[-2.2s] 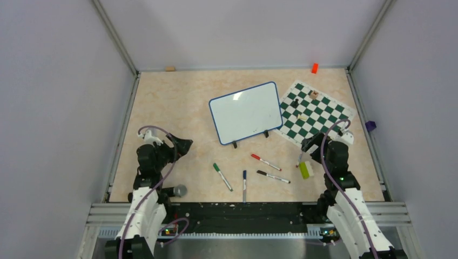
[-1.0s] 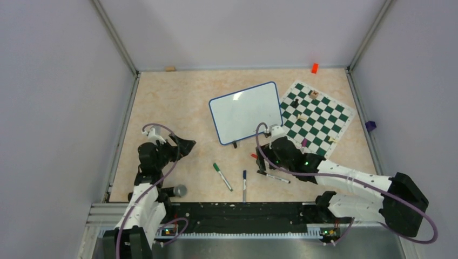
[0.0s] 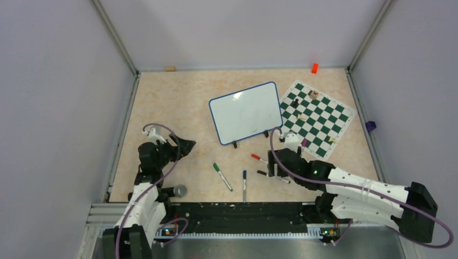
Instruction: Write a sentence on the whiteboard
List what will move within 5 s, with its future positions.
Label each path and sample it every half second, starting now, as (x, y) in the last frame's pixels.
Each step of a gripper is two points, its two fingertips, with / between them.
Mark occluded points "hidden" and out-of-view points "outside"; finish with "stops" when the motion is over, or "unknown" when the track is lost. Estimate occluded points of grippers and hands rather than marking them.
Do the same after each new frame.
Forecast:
red marker with white barrel: (267, 163) (267, 163) (267, 162) (256, 157) (245, 154) (241, 155) (239, 154) (238, 147) (237, 137) stops
red marker cap: (255, 157) (255, 157) (260, 152) (250, 145) (237, 142) (232, 144) (232, 143) (229, 137) (226, 129) stops
robot's left gripper: (184, 147)/(194, 142) (184, 147)/(194, 142) (184, 147)/(195, 142) (202, 147)/(208, 141) (225, 143)/(229, 137) (232, 142)/(235, 138) (234, 142)/(236, 140) (234, 140)/(235, 140) (228, 126)/(228, 125) stops
robot's right gripper: (269, 166)/(285, 163) (266, 166)/(281, 162) (270, 165)/(271, 164) (263, 159)/(263, 159) (246, 158)/(247, 158) (243, 158)/(243, 157) (241, 156)/(242, 156) (237, 158)/(246, 153) (238, 137)/(248, 136) (234, 132)/(239, 131) (232, 131)/(236, 130)

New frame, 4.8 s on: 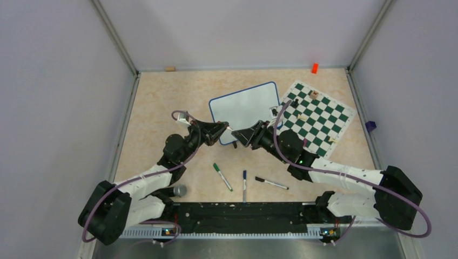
red marker with white barrel: (238, 134) (238, 134) (239, 134) (241, 138) (249, 147) (267, 155) (266, 155) (271, 157) hidden hidden hidden
red marker cap: (225, 126) (226, 127) (227, 127) (222, 127) (208, 130) (195, 139) (194, 148) stops
robot's left gripper: (228, 123)/(227, 123) (229, 124)/(229, 123) (229, 124)/(229, 123) (229, 123)/(228, 122) (205, 125)/(205, 125) (194, 142)/(195, 141) (195, 151)/(196, 150) (188, 156)/(201, 146) (197, 149)/(211, 142) (205, 140)/(216, 137) (207, 128)/(218, 127)
robot's right gripper: (232, 132)/(237, 131) (232, 129)/(235, 129) (232, 130)/(234, 130) (232, 130)/(233, 130) (249, 148)/(250, 148) (265, 153)/(266, 152) (259, 153)/(261, 153) (264, 158)/(265, 159) (269, 148)/(270, 148) (296, 121)/(298, 121) (298, 92)/(299, 93)

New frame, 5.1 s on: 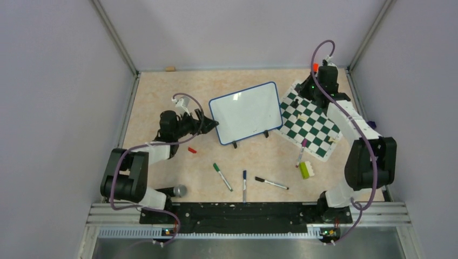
blue-framed whiteboard: (246, 113) (246, 113) (246, 114) (247, 116) (248, 120) (249, 125) stops
robot's left gripper: (207, 123)/(217, 122) (212, 113)/(220, 115) (219, 112)/(220, 113) (221, 114)/(221, 114) (223, 122)/(223, 122) (221, 127)/(226, 129) (209, 126)/(220, 129) (204, 133)/(215, 135) (201, 131)/(213, 135) (196, 131)/(210, 134) (200, 126)/(212, 129)
robot's right gripper: (297, 89)/(298, 90) (284, 86)/(284, 87) (276, 88)/(277, 89) (277, 99)/(278, 100) (282, 100)/(283, 101) (290, 105)/(291, 106) (307, 102)/(308, 102) (320, 105)/(321, 106) (317, 119)/(318, 120) (313, 118)/(314, 119) (304, 117)/(305, 118)

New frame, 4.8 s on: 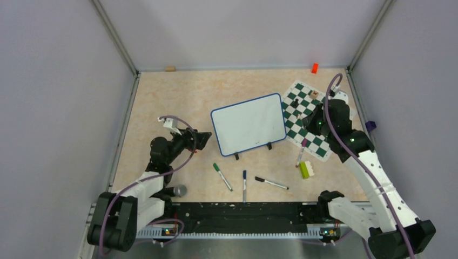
red marker with white barrel: hidden hidden hidden hidden hidden hidden hidden (286, 103) (277, 102) (267, 100) (255, 104)
robot's left gripper: (197, 130)/(210, 132) (199, 128)/(212, 131) (204, 126)/(216, 133) (210, 125)/(220, 133) (213, 130)/(220, 135) (213, 129)/(221, 133) (214, 132)/(221, 137) (220, 130)/(223, 133) (222, 132)/(223, 133) stops
robot's right gripper: (304, 120)/(306, 121) (302, 113)/(304, 114) (302, 109)/(303, 109) (300, 107)/(301, 107) (297, 107)/(298, 107) (294, 103)/(296, 103) (289, 104)/(290, 104) (282, 103)/(283, 103) (276, 101)/(277, 101) (265, 99)/(266, 99) (253, 104)/(255, 103)

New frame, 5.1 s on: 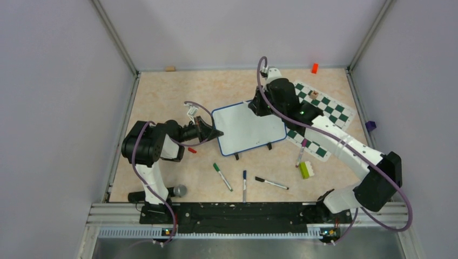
robot's right gripper: (250, 105)/(251, 105) (232, 111)/(234, 110) (228, 114)/(229, 113) stops

